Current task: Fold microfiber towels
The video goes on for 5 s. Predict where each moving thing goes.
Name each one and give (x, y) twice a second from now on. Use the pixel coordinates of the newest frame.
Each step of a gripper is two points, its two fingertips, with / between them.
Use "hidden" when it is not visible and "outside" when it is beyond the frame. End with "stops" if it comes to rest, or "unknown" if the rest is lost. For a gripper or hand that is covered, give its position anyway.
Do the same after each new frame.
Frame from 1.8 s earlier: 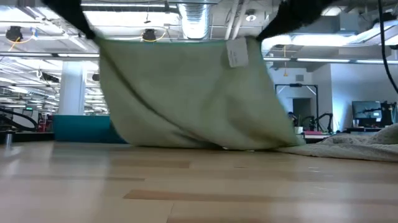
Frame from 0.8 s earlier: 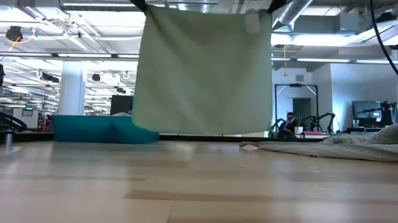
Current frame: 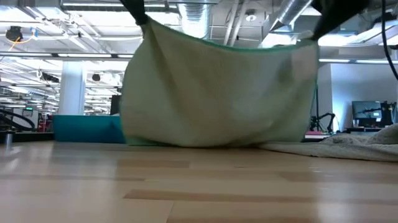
green microfiber towel: (218, 93) (224, 119) (225, 125) (224, 118) (218, 128) (212, 133) (213, 136) (213, 144) stops
robot's left gripper: (142, 24)/(142, 24) (99, 53)/(99, 53) (111, 70)/(111, 70) (132, 75)/(132, 75) (124, 95)/(124, 95) (125, 113)/(125, 113) (131, 115)/(133, 117) (131, 112)/(137, 119) (137, 92)/(143, 97) (130, 89)/(138, 93) (131, 89)/(139, 94)
robot's right gripper: (313, 39)/(313, 39) (386, 49)/(386, 50) (371, 71)/(371, 71) (325, 91)/(325, 91) (312, 113)/(312, 113) (297, 116)/(297, 116) (295, 119)/(296, 117) (292, 119)/(293, 114) (332, 119)/(312, 116) (328, 155)/(312, 146) (320, 144)/(309, 138)

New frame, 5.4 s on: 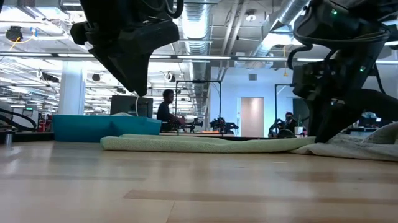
green microfiber towel: (211, 144) (210, 141) (196, 133) (175, 131) (150, 129) (141, 130) (139, 131) (137, 132) stops
robot's left gripper: (132, 90)/(141, 94) (134, 90)/(142, 94) (132, 90)/(141, 94) (121, 84)/(129, 88) (98, 74)/(107, 78) (93, 74)/(102, 78) (92, 74)/(101, 78) (85, 76)/(94, 80) (85, 76)/(95, 80) (103, 82)/(109, 86) (179, 103)/(184, 105)
robot's right gripper: (317, 145)/(309, 140) (289, 121)/(289, 121) (226, 93)/(226, 93) (176, 95)/(176, 95) (142, 85)/(142, 85) (136, 92)/(135, 88) (135, 93)/(131, 79) (145, 105)/(136, 92) (153, 87)/(146, 78) (218, 68)/(206, 69) (254, 44)/(244, 49)

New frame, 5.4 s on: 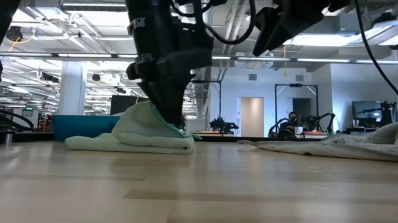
robot's left gripper: (171, 122)/(176, 124) (151, 119)/(156, 123) (131, 115)/(136, 119) (97, 116)/(102, 122) (95, 97)/(99, 103) (90, 84)/(94, 89) (82, 93)/(83, 96) (77, 95)/(77, 99) (94, 87)/(96, 94) (72, 79)/(77, 82) (82, 115)/(91, 113)
robot's right gripper: (268, 49)/(254, 54) (268, 48)/(254, 53) (268, 48)/(254, 53) (268, 48)/(254, 54) (268, 48)/(254, 54) (267, 53)/(254, 58) (270, 68)/(255, 71) (269, 67)/(254, 70) (270, 67)/(255, 71) (270, 68)/(255, 71) (267, 66)/(253, 70)

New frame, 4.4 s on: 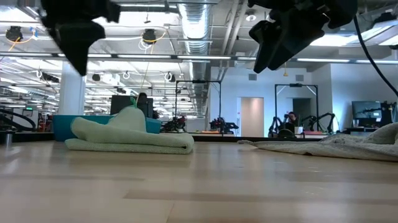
green microfiber towel: (128, 135) (128, 135) (128, 135) (129, 136) (134, 137) (148, 138) (159, 129) (154, 120) (132, 113) (119, 108) (117, 109)
robot's left gripper: (80, 70)/(84, 74) (80, 105)/(88, 102) (86, 125)/(96, 124) (82, 136)/(93, 136) (95, 150)/(104, 150) (108, 149)/(108, 149) (141, 120)/(141, 120) (138, 100)/(138, 100) (102, 93)/(102, 93) (92, 97)/(92, 97) (87, 107)/(87, 107)
robot's right gripper: (271, 68)/(256, 71) (267, 66)/(253, 70) (267, 66)/(253, 70) (267, 66)/(253, 69) (267, 66)/(253, 69) (266, 66)/(253, 69) (267, 66)/(253, 69) (267, 66)/(253, 70) (267, 66)/(253, 70) (267, 66)/(253, 69) (253, 67)/(245, 66)

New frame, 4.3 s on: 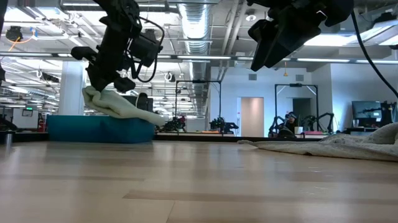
green microfiber towel: (121, 107) (118, 109) (115, 110) (112, 112) (111, 114) (110, 114) (105, 115) stops
robot's left gripper: (95, 93)/(95, 93) (89, 106)/(89, 106) (88, 106)/(89, 107) (79, 105)/(84, 108) (91, 95)/(96, 99) (121, 117)/(126, 120) (123, 112)/(128, 114) (168, 78)/(171, 78) (224, 94)/(227, 94) (257, 129)/(260, 131) (255, 143)/(257, 145)
robot's right gripper: (267, 66)/(253, 70) (263, 66)/(250, 69) (252, 67)/(244, 66) (252, 67)/(244, 66) (253, 67)/(245, 66) (252, 66)/(244, 66) (254, 68)/(246, 67) (262, 75)/(257, 75) (279, 65)/(269, 65) (287, 61)/(277, 60) (290, 63)/(280, 62)

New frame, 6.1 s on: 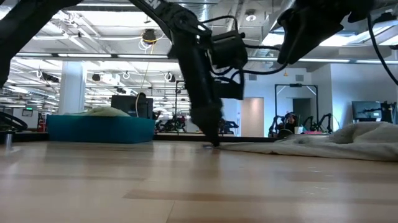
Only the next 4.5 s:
grey textured towel: (335, 144) (299, 140) (280, 136) (273, 134) (260, 130) (211, 115) (173, 101) (172, 93) (176, 90) (176, 90)
robot's left gripper: (213, 157)/(213, 158) (183, 101)/(183, 101) (174, 74)/(174, 74) (179, 69)/(179, 69) (174, 54)/(173, 54) (159, 35)/(159, 35) (161, 11)/(161, 11) outside outside outside
robot's right gripper: (288, 63)/(279, 63) (273, 61)/(262, 60) (230, 69)/(222, 67) (205, 106)/(198, 99) (198, 122)/(190, 114) (197, 119)/(188, 111) (181, 97)/(177, 93) (179, 95)/(179, 91) (183, 99)/(186, 98) (188, 104)/(191, 105)

